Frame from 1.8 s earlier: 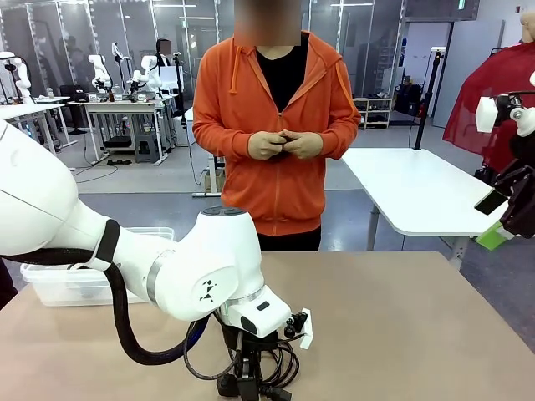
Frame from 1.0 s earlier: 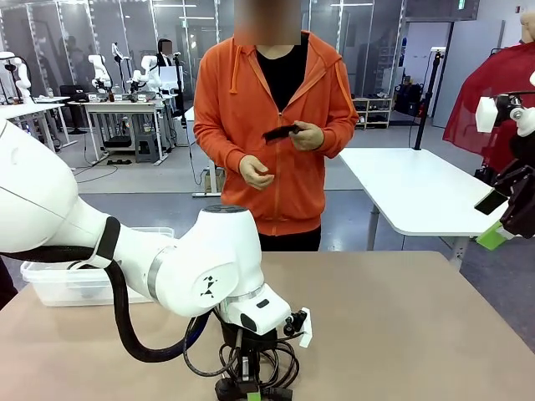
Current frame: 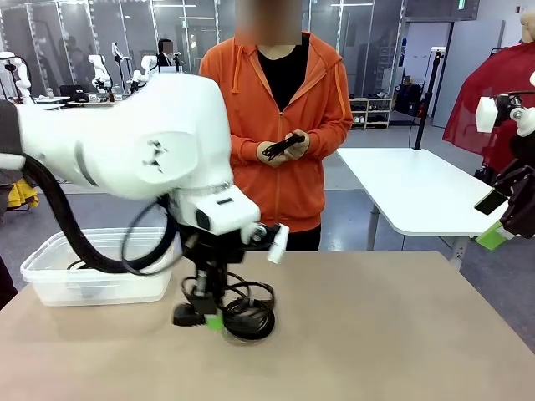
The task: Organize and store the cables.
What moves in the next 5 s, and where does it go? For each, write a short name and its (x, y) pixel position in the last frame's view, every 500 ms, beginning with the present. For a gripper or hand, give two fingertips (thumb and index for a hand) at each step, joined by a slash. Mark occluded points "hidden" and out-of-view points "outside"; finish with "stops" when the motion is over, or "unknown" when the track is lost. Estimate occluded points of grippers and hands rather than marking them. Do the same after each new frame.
black power cord with plugs: (225, 302) (161, 253) (158, 255) (117, 225) (82, 203) (78, 214) (81, 235) (82, 242) (82, 244) (83, 254) (88, 262)
coiled black USB cable: (283, 147) (290, 160) (279, 157) (279, 158) (279, 162) (282, 172) (280, 170) (278, 170) (278, 170) (275, 165) (275, 169)
hand on the left: (277, 145)/(282, 156) (265, 145)/(261, 150) (272, 145)/(273, 151) (270, 147)/(270, 155) (269, 152)/(268, 161) (269, 161)/(267, 170) (270, 157)/(266, 169) (268, 154)/(265, 163) (267, 154)/(264, 163) (267, 147)/(263, 154) (271, 150)/(270, 155)
hand on the right: (287, 136)/(284, 149) (293, 141)/(296, 155) (283, 139)/(281, 151) (280, 139)/(278, 151) (277, 143)/(276, 153) (272, 153)/(277, 162) (278, 149)/(278, 157) (275, 152)/(283, 158) (274, 153)/(281, 157) (276, 144)/(278, 150) (280, 151)/(280, 157)
robot's left gripper: (218, 327)/(221, 319) (147, 272)/(153, 265) (143, 274)/(149, 267) (120, 246)/(124, 240) (68, 214)/(71, 209) (69, 228)/(71, 223) (77, 251)/(78, 247) (79, 254)/(80, 251) (80, 255)/(81, 251) (78, 267)/(80, 262) (75, 267)/(81, 250)

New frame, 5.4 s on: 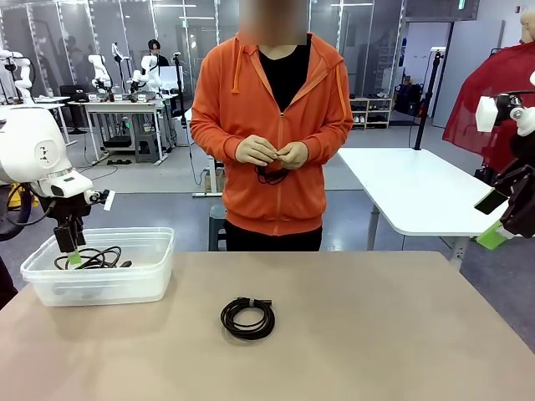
coiled black USB cable: (273, 168) (275, 166) (276, 160) (278, 149) (279, 142) (279, 141) (281, 141) (282, 140) (279, 135) (268, 140) (254, 168)
hand on the left: (276, 153)/(273, 159) (276, 150)/(273, 156) (275, 143)/(273, 149) (274, 129)/(272, 135) (273, 121)/(271, 127) (273, 120)/(271, 126) (276, 121)/(275, 126) (277, 122)/(279, 127) (273, 118)/(275, 123) (260, 129)/(264, 135) (243, 167)/(250, 175)
hand on the right: (278, 152)/(278, 158) (277, 152)/(276, 158) (277, 145)/(275, 151) (277, 131)/(275, 136) (277, 120)/(275, 127) (277, 116)/(276, 124) (279, 115)/(278, 124) (280, 114)/(280, 123) (280, 110)/(278, 120) (270, 124)/(271, 134) (269, 166)/(265, 173)
robot's left gripper: (75, 263)/(82, 246) (75, 263)/(82, 246) (76, 263)/(82, 246) (76, 263)/(82, 246) (72, 257)/(78, 239) (54, 246)/(56, 225) (30, 242)/(29, 221) (11, 225)/(8, 203) (11, 227)/(9, 204) (11, 226)/(8, 204) (32, 222)/(33, 195)

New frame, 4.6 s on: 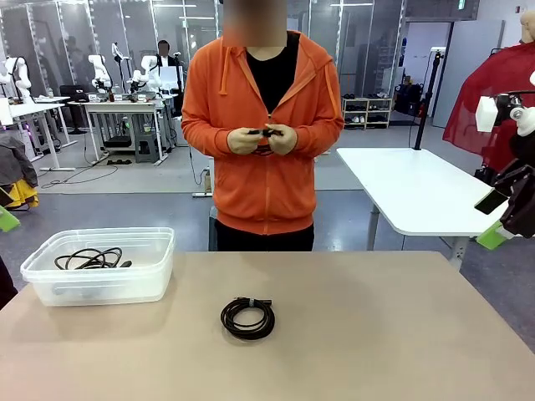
coiled black USB cable: (266, 141) (252, 175) (275, 195) (315, 207) (337, 222) (356, 249) (379, 282) (402, 315) stops
hand on the left: (257, 131)/(262, 137) (239, 176)/(247, 185) (264, 196)/(273, 205) (307, 203)/(308, 212) (322, 209)/(319, 221) outside outside outside outside outside outside
hand on the right: (267, 126)/(270, 136) (269, 176)/(264, 182) (293, 199)/(287, 205) (334, 209)/(324, 216) (352, 223)/(352, 232) (361, 245)/(376, 257) (369, 273)/(400, 288) (378, 300)/(425, 318) (392, 245)/(426, 265) (329, 216)/(331, 224) (329, 215)/(331, 223)
robot's left gripper: (12, 226)/(9, 204) (44, 219)/(47, 191) (126, 228)/(135, 198) (186, 244)/(199, 220) (198, 239)/(207, 217) (200, 244)/(209, 222) (222, 258)/(229, 237) (243, 281)/(249, 261) (248, 297)/(252, 276) (251, 311)/(252, 289) (252, 312)/(252, 308)

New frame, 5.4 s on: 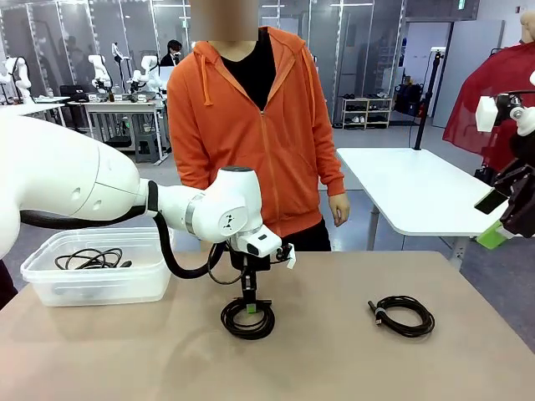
coiled black cable with grey strap: (247, 318) (252, 319) (219, 285) (185, 250) (152, 235) (118, 233) (113, 228) (118, 225) (134, 238) (138, 252) (136, 271)
hand on the left: (211, 245)/(207, 253) (205, 240)/(205, 246) (208, 239)/(208, 247) (211, 239)/(210, 249) (207, 241)/(205, 250) (199, 245)/(194, 252) (202, 245)/(198, 254) (213, 246)/(208, 254) (218, 245)/(212, 253) stops
hand on the right: (336, 219)/(339, 226) (336, 231)/(339, 239) (339, 235)/(341, 243) (342, 239)/(343, 247) (322, 243)/(325, 251) (288, 246)/(293, 254) (295, 245)/(300, 253) (302, 244)/(306, 252) stops
robot's left gripper: (252, 308)/(252, 305) (253, 309)/(253, 305) (249, 256)/(250, 252) (217, 238)/(219, 234) (137, 220)/(141, 216) (133, 222)/(136, 218) (129, 219)/(133, 215) (129, 213)/(132, 209) (145, 230)/(147, 227) (146, 247)/(148, 244) (141, 257)/(148, 246)

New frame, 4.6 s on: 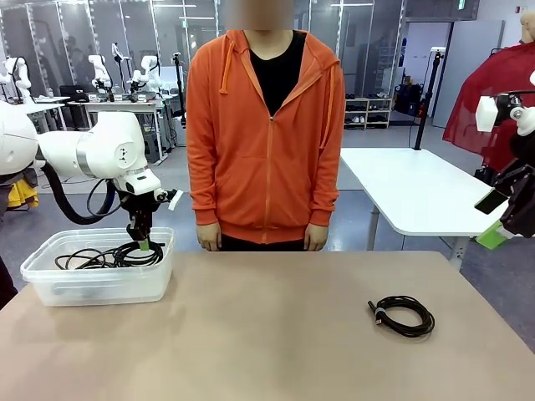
coiled black cable with grey strap: (138, 255) (135, 275) stops
robot's left gripper: (146, 250)/(148, 247) (140, 257)/(149, 244) (140, 252)/(149, 237) (140, 252)/(149, 237) (140, 252)/(149, 237) (140, 252)/(149, 237) (141, 245)/(152, 230) (128, 226)/(138, 207) (113, 234)/(117, 208) (101, 235)/(91, 206) (108, 241)/(100, 212)
robot's right gripper: (481, 213)/(483, 242) (481, 213)/(483, 243) (481, 213)/(483, 243) (481, 213)/(483, 243) (481, 213)/(483, 243) (481, 213)/(483, 243) (485, 208)/(485, 236) (492, 214)/(470, 234) (471, 235)/(436, 245) (464, 272)/(423, 275) (467, 263)/(425, 266)

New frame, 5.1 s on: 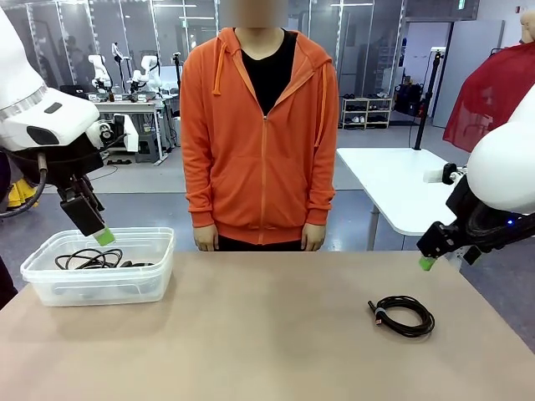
coiled black USB cable: (403, 316) (403, 316) (403, 316) (403, 316) (403, 316) (402, 315) (402, 315) (402, 304) (403, 275) (367, 271) (317, 285)
robot's right gripper: (464, 264)/(423, 267) (423, 284)/(383, 281) (411, 313)/(372, 309) (404, 313)/(367, 310) (395, 308)/(360, 307) (386, 316)/(366, 315) (375, 314)/(373, 314) (380, 310)/(371, 310) (380, 272)/(371, 273) (340, 270)/(331, 271) (291, 290)/(282, 292)

